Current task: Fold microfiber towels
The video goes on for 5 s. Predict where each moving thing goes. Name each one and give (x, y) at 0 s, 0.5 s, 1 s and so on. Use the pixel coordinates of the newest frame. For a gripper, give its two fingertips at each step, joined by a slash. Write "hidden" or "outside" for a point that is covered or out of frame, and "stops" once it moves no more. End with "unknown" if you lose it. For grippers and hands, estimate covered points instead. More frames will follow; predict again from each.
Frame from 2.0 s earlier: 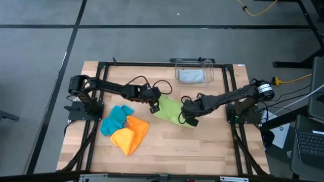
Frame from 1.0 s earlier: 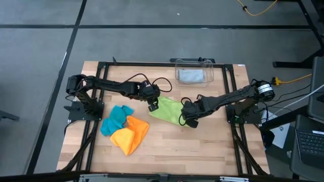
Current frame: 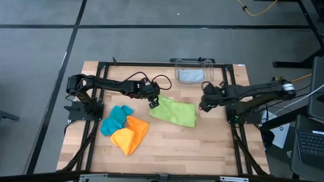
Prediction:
robot's right gripper: (207, 96)/(210, 93) (195, 113)/(196, 110) (195, 111)/(196, 109) (197, 111)/(199, 109) (193, 112)/(196, 110) (194, 123)/(195, 121) (195, 125)/(197, 122) (193, 126)/(195, 123) (191, 125)/(192, 123) (191, 125)/(191, 125) (190, 127)/(190, 126)

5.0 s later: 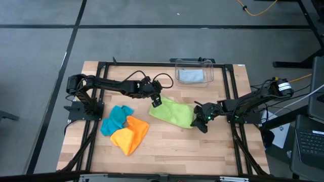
green microfiber towel: (174, 112) (176, 115) (179, 119) (180, 121) (180, 121) (180, 121) (183, 116) (186, 112) (186, 112) (183, 112) (179, 113)
robot's right gripper: (190, 127)/(190, 126) (193, 131)/(193, 131) (197, 137)/(197, 137) (204, 139)/(204, 139) (203, 140)/(203, 140) (184, 119)/(184, 119) (183, 111)/(183, 111) (187, 107)/(187, 107) (204, 108)/(204, 107) (196, 123)/(196, 123) (174, 125)/(174, 125)

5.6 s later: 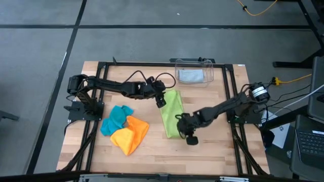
green microfiber towel: (173, 114) (173, 114) (173, 114) (173, 114) (175, 118) (178, 121) (180, 125) (179, 122) (178, 119) stops
robot's left gripper: (164, 90)/(166, 93) (165, 95)/(166, 98) (165, 95)/(166, 98) (164, 95)/(166, 98) (164, 95)/(165, 98) (162, 96)/(163, 99) (161, 97)/(162, 100) (153, 91)/(155, 94) (145, 88)/(147, 91) stops
robot's right gripper: (182, 134)/(182, 134) (180, 136)/(180, 135) (180, 141)/(178, 134) (180, 134)/(179, 128) (181, 133)/(180, 131) (184, 136)/(184, 136) (189, 136)/(189, 136) (182, 117)/(182, 117) (177, 111)/(176, 111) (175, 110)/(174, 107) (190, 112)/(190, 109)

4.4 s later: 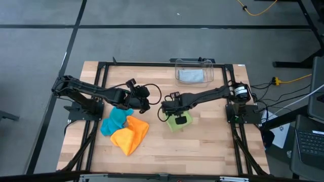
robot's left gripper: (145, 88)/(147, 91) (145, 88)/(147, 91) (145, 89)/(147, 92) (147, 88)/(148, 91) (147, 88)/(149, 91) (147, 88)/(149, 91) (154, 98)/(156, 101) (171, 118)/(171, 121) (181, 123)/(180, 127) (180, 117)/(181, 123) (179, 130)/(178, 136)
robot's right gripper: (175, 111)/(175, 108) (186, 110)/(186, 107) (203, 121)/(203, 118) (187, 127)/(187, 124) (185, 127)/(184, 123) (180, 125)/(179, 120) (180, 127)/(178, 118) (186, 129)/(183, 121) (187, 130)/(184, 122) (186, 127)/(184, 118) (188, 127)/(185, 119)

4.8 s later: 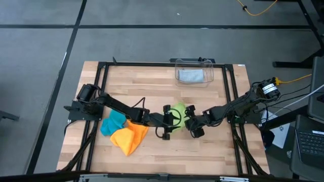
green microfiber towel: (177, 117) (177, 117) (177, 117) (177, 117) (177, 117) (177, 117) (177, 117) (177, 118) (178, 119) (179, 122) (180, 124)
robot's left gripper: (180, 121)/(180, 128) (180, 130)/(180, 137) (180, 128)/(181, 134) (178, 126)/(178, 133) (175, 127)/(175, 134) (173, 127)/(174, 134) (173, 127)/(174, 134) (172, 127)/(173, 133) (172, 128)/(173, 129) (175, 132)/(175, 132) (179, 137)/(179, 137)
robot's right gripper: (187, 127)/(184, 118) (188, 128)/(185, 119) (188, 128)/(185, 119) (188, 128)/(185, 119) (187, 128)/(185, 119) (190, 131)/(186, 123) (189, 127)/(186, 119) (189, 126)/(187, 122) (188, 126)/(187, 123) (188, 127)/(188, 127) (191, 133)/(191, 133)

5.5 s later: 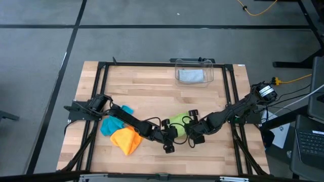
green microfiber towel: (180, 124) (179, 122) (178, 119) (179, 124) (180, 131) (180, 130) (179, 128) stops
robot's left gripper: (177, 136)/(177, 136) (178, 132)/(178, 132) (175, 127)/(175, 127) (175, 133)/(175, 133) (178, 142)/(178, 142) (173, 136)/(173, 136) (171, 129)/(171, 129) (171, 126)/(171, 126) (170, 121)/(172, 123) (166, 115)/(167, 117) (147, 103)/(149, 105)
robot's right gripper: (188, 126)/(188, 126) (187, 121)/(187, 120) (185, 117)/(185, 117) (186, 124)/(186, 124) (187, 136)/(187, 136) (184, 126)/(184, 126) (184, 124)/(184, 124) (184, 124)/(184, 121) (185, 121)/(184, 116) (187, 120)/(188, 115) (172, 129)/(172, 124)

